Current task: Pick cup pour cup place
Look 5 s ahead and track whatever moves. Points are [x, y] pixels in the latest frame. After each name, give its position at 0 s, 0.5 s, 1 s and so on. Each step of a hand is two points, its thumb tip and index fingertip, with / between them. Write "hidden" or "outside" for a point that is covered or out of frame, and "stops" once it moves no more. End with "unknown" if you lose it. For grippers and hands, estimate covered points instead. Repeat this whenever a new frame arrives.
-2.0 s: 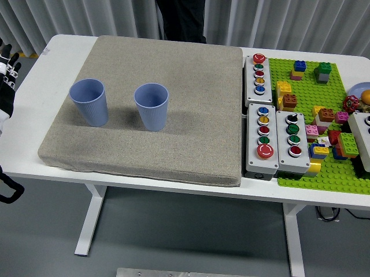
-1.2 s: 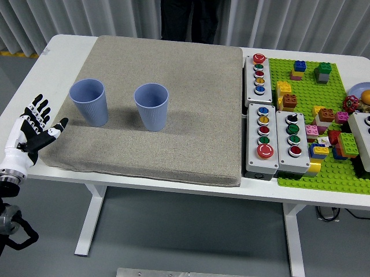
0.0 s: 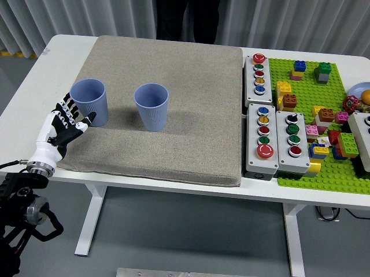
blue ribbed cup: [91, 102] [92, 102] [92, 102] [92, 102] [92, 102] [92, 102] [92, 101] [93, 101] [91, 102] [86, 96] [88, 74]
white five-fingered robot hand: [94, 114]/[70, 93] [98, 111]/[75, 92] [101, 107]/[76, 89] [103, 107]/[79, 89] [104, 105]/[81, 88] [105, 103]/[82, 87] [107, 103]/[83, 87] [109, 99]/[85, 85] [107, 100]/[82, 86] [103, 95]/[75, 80] [106, 80]/[77, 55]

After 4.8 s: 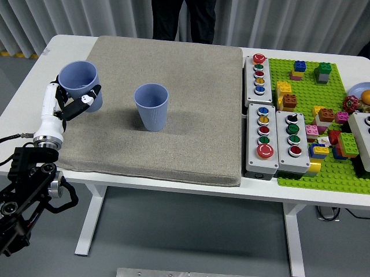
blue ribbed cup: [82, 86] [98, 55] [112, 61] [123, 66] [124, 68] [127, 70] [128, 72] [125, 73] [124, 73] [125, 73] [128, 72]
white five-fingered robot hand: [99, 87]/[70, 70] [116, 70]/[87, 33] [128, 79]/[108, 39] [137, 87]/[126, 44] [136, 89]/[131, 47] [136, 91]/[136, 51] [135, 92]/[138, 53] [132, 92]/[136, 54] [131, 93]/[135, 55] [130, 93]/[136, 55] [131, 91]/[139, 54]

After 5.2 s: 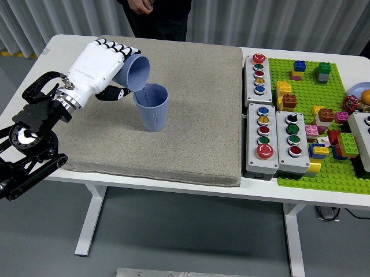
blue ribbed cup: [129, 70] [130, 68] [131, 66] [124, 60] [100, 58] [84, 75] [87, 91] [90, 103] [92, 103] [96, 105] [103, 106]
white five-fingered robot hand: [132, 90]/[140, 52] [132, 88]/[142, 50] [132, 86]/[142, 48] [135, 81]/[133, 39] [117, 69]/[93, 38] [102, 75]/[72, 59] [104, 90]/[76, 75] [107, 100]/[79, 87] [109, 102]/[81, 88] [113, 104]/[85, 90] [111, 97]/[87, 80]
human hand on the left: [151, 8]/[149, 13] [156, 21]/[155, 30] [160, 30]/[163, 39] [155, 27]/[160, 35] [153, 20]/[160, 32] [167, 13]/[174, 24] [194, 13]/[198, 22] [208, 13]/[211, 21] [214, 13]/[217, 23] [199, 25]/[203, 34] [194, 33]/[197, 41]
human hand on the right: [146, 6]/[142, 12] [148, 18]/[146, 26] [151, 25]/[148, 34] [145, 23]/[141, 33] [139, 19]/[130, 26] [151, 14]/[141, 21] [178, 12]/[167, 18] [191, 10]/[180, 17] [196, 14]/[185, 22] [183, 21]/[171, 29] [178, 28]/[169, 37]

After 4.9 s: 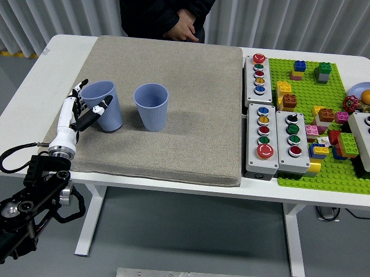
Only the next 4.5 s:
blue ribbed cup: [103, 106] [104, 107] [106, 110] [106, 110] [106, 110] [106, 110] [106, 110] [106, 110] [133, 105] [149, 105]
blue ribbed cup: [151, 106] [151, 106] [151, 106] [151, 106] [151, 106] [151, 106] [151, 94] [102, 80] [88, 95] [90, 101]
white five-fingered robot hand: [111, 97]/[87, 80] [113, 95]/[87, 77] [108, 95]/[83, 75] [41, 36]/[42, 36] outside outside outside outside outside outside
human hand on the left: [194, 32]/[198, 40] [194, 39]/[190, 42] [201, 39]/[197, 43] [216, 38]/[210, 42] [181, 51]/[182, 57] [166, 89]/[146, 104] [160, 93]/[145, 113] [117, 83]/[97, 102] [107, 101]/[84, 119] [108, 105]/[84, 121]
human hand on the right: [178, 28]/[168, 36] [179, 31]/[175, 39] [188, 30]/[183, 38] [203, 31]/[190, 37] [236, 41]/[236, 44] [229, 41]/[232, 46] [213, 25]/[209, 30] [134, 92]/[141, 108] [136, 112]/[141, 128] [154, 113]/[158, 130]

